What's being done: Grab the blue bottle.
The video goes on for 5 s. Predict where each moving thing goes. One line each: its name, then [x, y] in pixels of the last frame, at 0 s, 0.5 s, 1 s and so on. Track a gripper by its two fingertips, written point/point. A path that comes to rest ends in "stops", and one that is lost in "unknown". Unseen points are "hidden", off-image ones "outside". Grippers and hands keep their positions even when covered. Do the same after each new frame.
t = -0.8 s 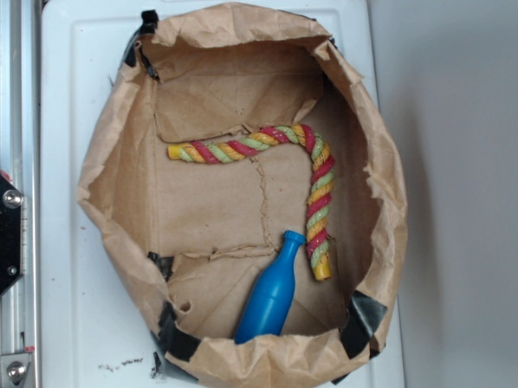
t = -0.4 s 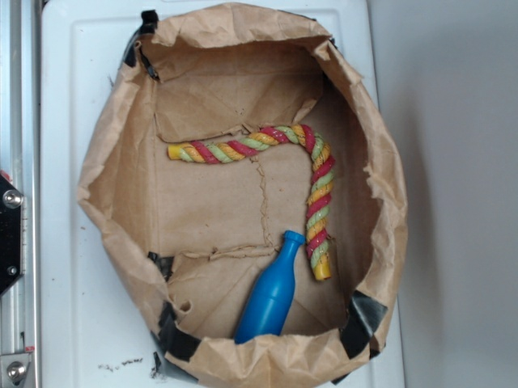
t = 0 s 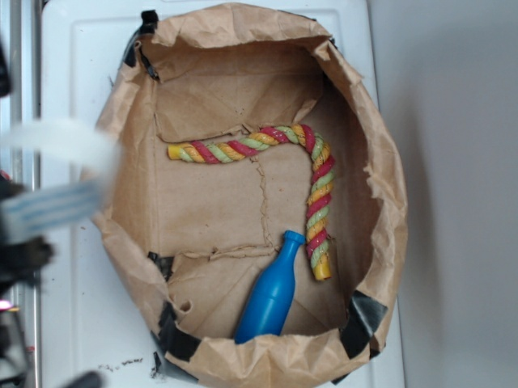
blue bottle: [270, 297] [270, 297] [270, 297] [270, 297] hidden hidden hidden [249, 304] [255, 302] [249, 267] [240, 232]
black robot gripper: outside outside outside [209, 166]/[295, 194] [208, 200]/[293, 224] [213, 238]/[294, 260] [231, 259]/[303, 283] [223, 279]/[290, 302] [235, 285]/[282, 304] [233, 247]/[274, 268] [223, 209]/[268, 231]

